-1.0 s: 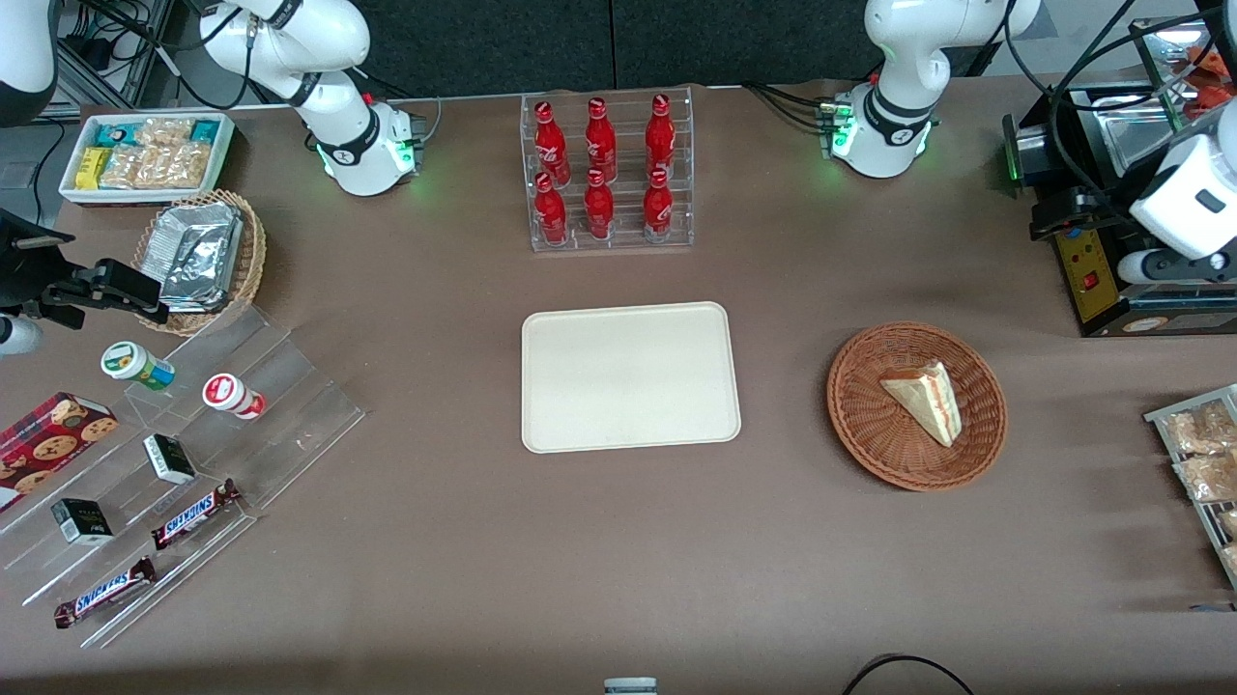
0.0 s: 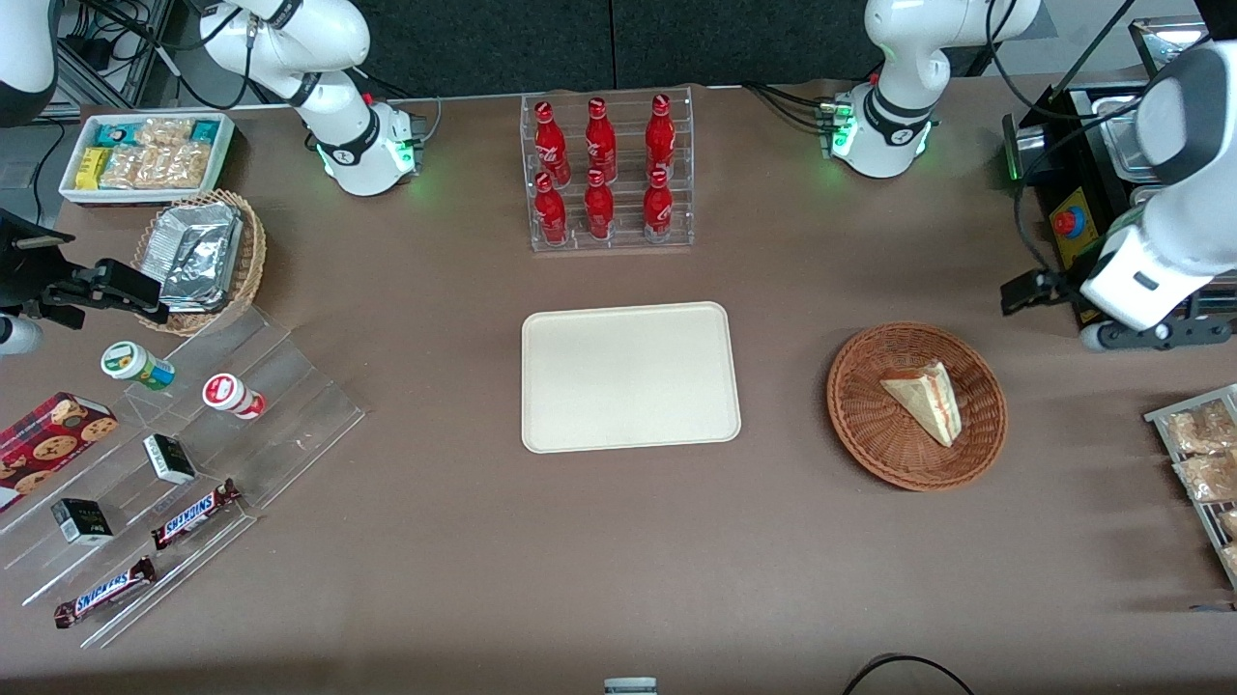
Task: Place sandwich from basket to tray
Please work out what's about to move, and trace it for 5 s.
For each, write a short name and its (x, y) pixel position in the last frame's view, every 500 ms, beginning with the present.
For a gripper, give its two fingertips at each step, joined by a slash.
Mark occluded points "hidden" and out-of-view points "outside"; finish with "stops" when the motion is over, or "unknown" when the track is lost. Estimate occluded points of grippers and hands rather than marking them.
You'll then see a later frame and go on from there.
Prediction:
triangular sandwich: (926, 400) (926, 400) (926, 400) (926, 405) (926, 405) (930, 400) (872, 405) (757, 409) (649, 388) (632, 376) (633, 376)
gripper: (1006, 311)/(1075, 306) (963, 361)/(1018, 345) (926, 404)/(969, 377) (912, 406)/(952, 378) (909, 398)/(938, 376) (922, 383)/(935, 374) (882, 381)/(892, 377) (740, 371)/(751, 369) (650, 357)/(660, 357) (630, 349)/(639, 349) (629, 353)/(639, 352)

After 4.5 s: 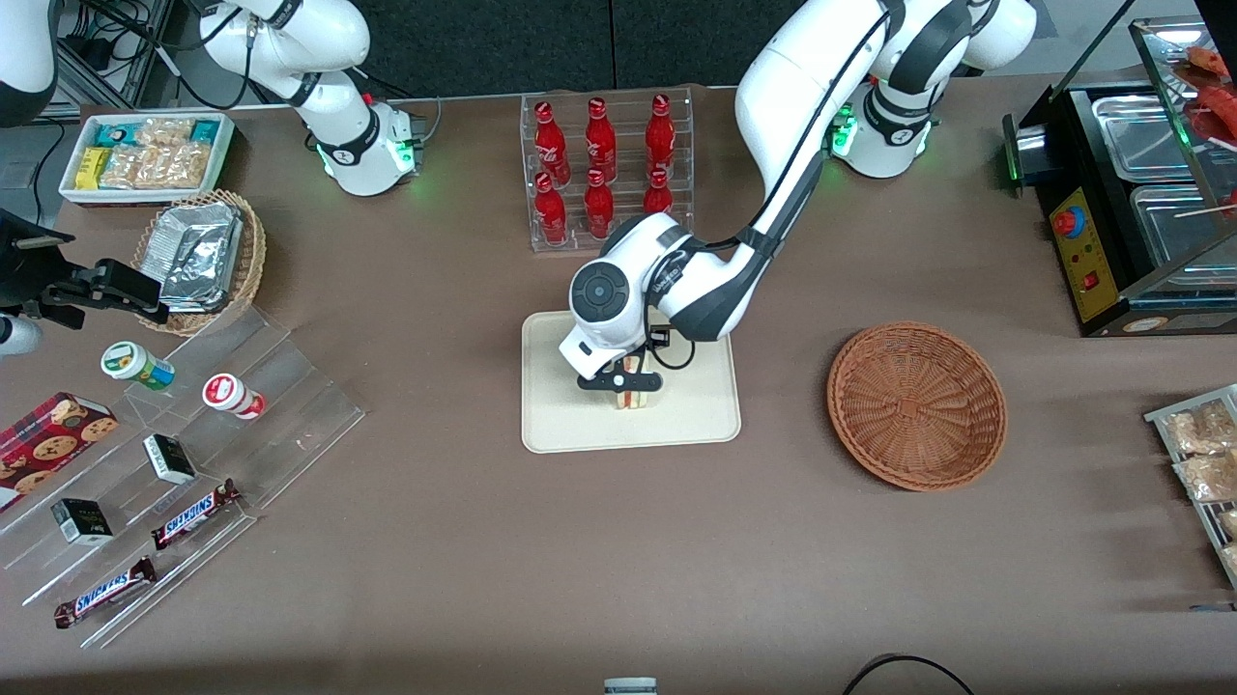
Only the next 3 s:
gripper: (630, 349)/(639, 349) (629, 352)/(639, 352) (629, 356)/(643, 355) (606, 359)/(654, 355) (681, 401)/(739, 388) (799, 420)/(862, 412) (901, 404)/(968, 402)

